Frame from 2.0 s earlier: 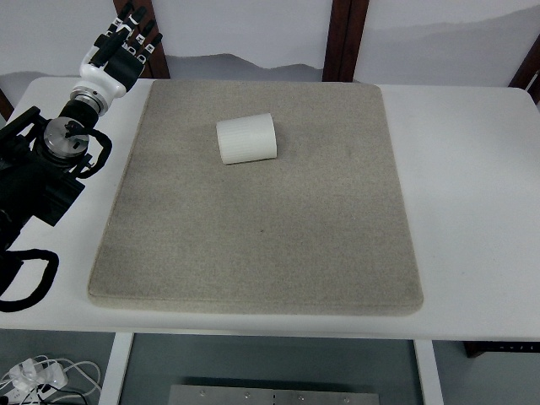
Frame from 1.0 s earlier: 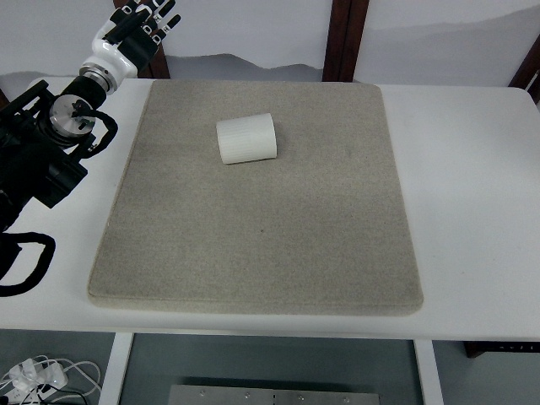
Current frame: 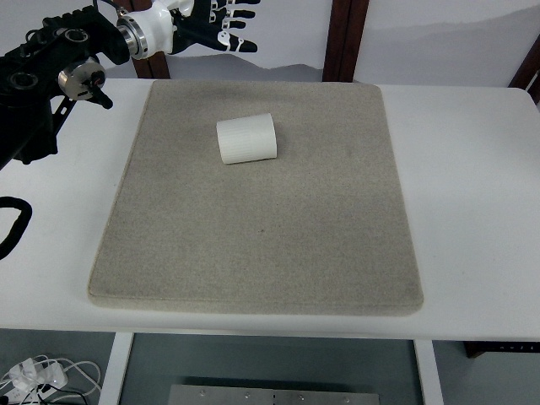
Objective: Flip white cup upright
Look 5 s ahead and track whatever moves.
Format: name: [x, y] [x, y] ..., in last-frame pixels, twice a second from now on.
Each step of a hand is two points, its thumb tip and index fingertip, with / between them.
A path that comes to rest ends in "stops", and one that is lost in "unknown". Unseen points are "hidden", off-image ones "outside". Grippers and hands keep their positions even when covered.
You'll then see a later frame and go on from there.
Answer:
white mug: [246, 138] [246, 138] [246, 138] [246, 139] [246, 140] [245, 137] [247, 131] [256, 102] [256, 70] [247, 49] [240, 48]
black and white robot hand: [256, 48]/[259, 1] [244, 103]/[263, 53] [243, 142]/[268, 90] [249, 156]/[273, 106] [251, 163]/[274, 116] [255, 159]/[277, 116] [258, 151]/[278, 110] [270, 113]/[283, 71] [264, 72]/[271, 28] [250, 49]/[252, 2] [243, 50]/[242, 3]

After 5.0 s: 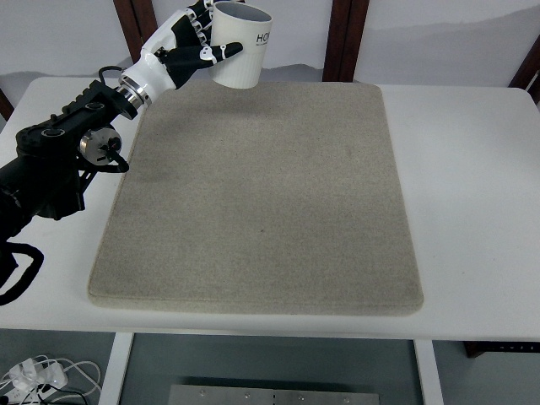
white mug: [240, 45] [245, 83] [249, 97] [247, 105] [245, 113] [243, 121] [240, 129] [238, 135] stops
black and white robot hand: [242, 46]/[241, 0] [250, 90]/[250, 38] [256, 105]/[256, 55] [253, 113]/[252, 62] [251, 120]/[249, 69] [249, 127]/[246, 77] [246, 121]/[242, 66] [233, 94]/[227, 34] [201, 35]/[189, 6] outside [118, 32]/[121, 5]

